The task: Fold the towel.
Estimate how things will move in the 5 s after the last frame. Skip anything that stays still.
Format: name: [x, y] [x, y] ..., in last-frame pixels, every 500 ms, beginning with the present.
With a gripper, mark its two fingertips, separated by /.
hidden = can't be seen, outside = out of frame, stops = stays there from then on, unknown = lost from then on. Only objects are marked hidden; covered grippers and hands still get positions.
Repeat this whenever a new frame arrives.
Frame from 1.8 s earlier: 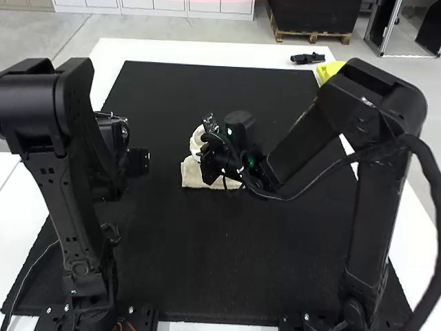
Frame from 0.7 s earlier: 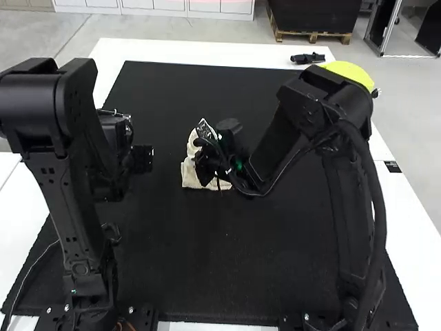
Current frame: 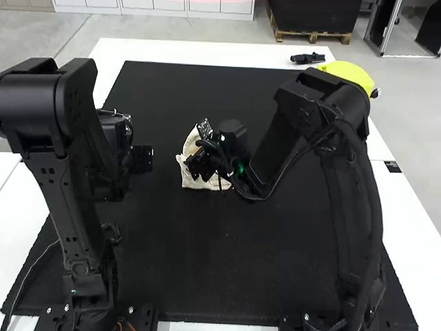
cream towel: [210, 163] [210, 163] [210, 163] [210, 163] [210, 163] [210, 163] [210, 164] [210, 165] [211, 168] [210, 172] [209, 176]
robot's right gripper: [184, 154]/[203, 132] [206, 122]/[227, 103] [200, 146]/[218, 123] [199, 143]/[216, 118] [204, 144]/[219, 118] [204, 144]/[216, 117] [194, 140]/[206, 111] [196, 146]/[202, 129] [198, 149]/[198, 149] [197, 166]/[197, 166] [192, 178]/[192, 178]

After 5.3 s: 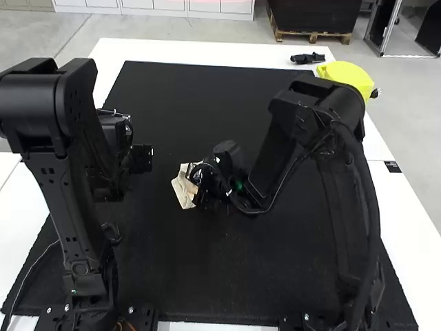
robot's left gripper: [120, 148]/[148, 146] [120, 148]/[148, 146] [120, 148]/[147, 146] [119, 148]/[147, 146] [126, 147]/[153, 146] [125, 147]/[153, 146] [125, 147]/[153, 146] [125, 148]/[153, 146] [109, 145]/[137, 140] [94, 124]/[124, 118] [99, 89]/[131, 85]
robot's right gripper: [191, 189]/[197, 165] [191, 181]/[198, 155] [190, 154]/[200, 127] [211, 132]/[211, 132] [204, 139]/[204, 139] [191, 167]/[191, 167] [191, 179]/[191, 179] [202, 117]/[202, 117] [290, 71]/[290, 71] [320, 79]/[320, 79] [360, 66]/[360, 66]

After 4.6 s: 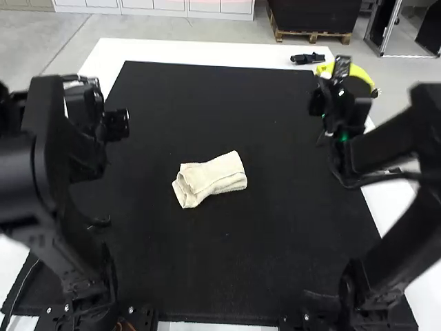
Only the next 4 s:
robot's left gripper: [91, 113]/[122, 107] [106, 88]/[138, 84] [105, 103]/[139, 99] [77, 97]/[117, 90] [72, 95]/[114, 90] [83, 113]/[122, 108] [90, 130]/[127, 126] [92, 138]/[129, 135] [88, 144]/[125, 139]
robot's right gripper: [326, 71]/[326, 71] [362, 69]/[362, 69] [361, 98]/[361, 98] [379, 99]/[379, 99] [373, 108]/[374, 108] [364, 124]/[364, 124] [348, 146]/[348, 146] [348, 156]/[348, 156] [345, 156]/[351, 156]

